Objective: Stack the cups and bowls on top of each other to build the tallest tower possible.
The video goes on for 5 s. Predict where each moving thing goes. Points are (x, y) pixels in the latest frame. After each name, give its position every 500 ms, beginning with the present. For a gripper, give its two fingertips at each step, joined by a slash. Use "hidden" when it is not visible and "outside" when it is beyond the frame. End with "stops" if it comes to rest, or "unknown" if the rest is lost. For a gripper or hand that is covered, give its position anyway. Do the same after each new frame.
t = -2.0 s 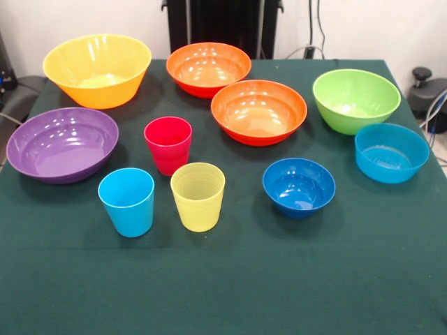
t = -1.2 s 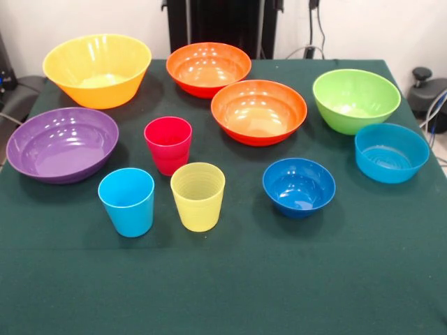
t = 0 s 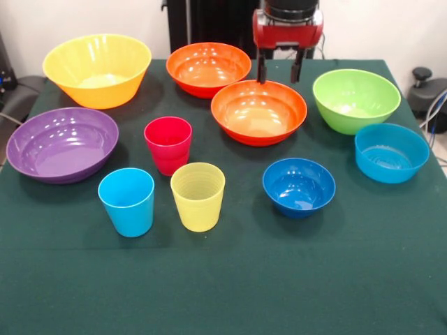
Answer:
orange shallow bowl: (259, 112) (259, 112) (259, 112) (259, 112) (261, 112) (266, 111) (263, 116) (259, 116) (240, 117) stops
green bowl: (356, 101) (356, 101) (356, 101) (356, 101) (356, 101) (359, 100) (368, 96) stops
gripper: (292, 82)/(268, 82) (296, 97)/(273, 97) (306, 98)/(284, 98) (307, 99)/(285, 98) (306, 111)/(284, 109) (319, 115)/(297, 113) (330, 115)/(308, 112) (317, 120)/(295, 117) (270, 121)/(248, 116) (228, 103)/(205, 96) (233, 99)/(211, 93)

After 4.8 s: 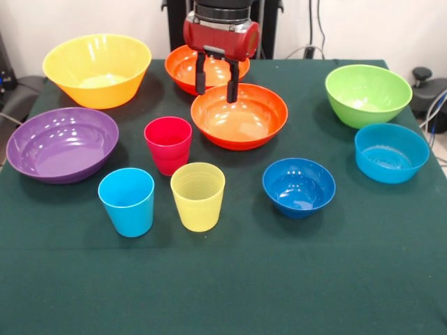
orange shallow bowl: (240, 117) (240, 117) (240, 117) (240, 117) (240, 117) (247, 117) stops
gripper: (228, 100)/(205, 94) (238, 96)/(216, 90) (252, 91)/(230, 85) (261, 92)/(239, 87) (267, 106)/(246, 101) (284, 113)/(264, 108) (288, 103)/(267, 98) (278, 85)/(257, 79) (277, 77)/(256, 71) (279, 84)/(259, 77) (283, 102)/(263, 95)

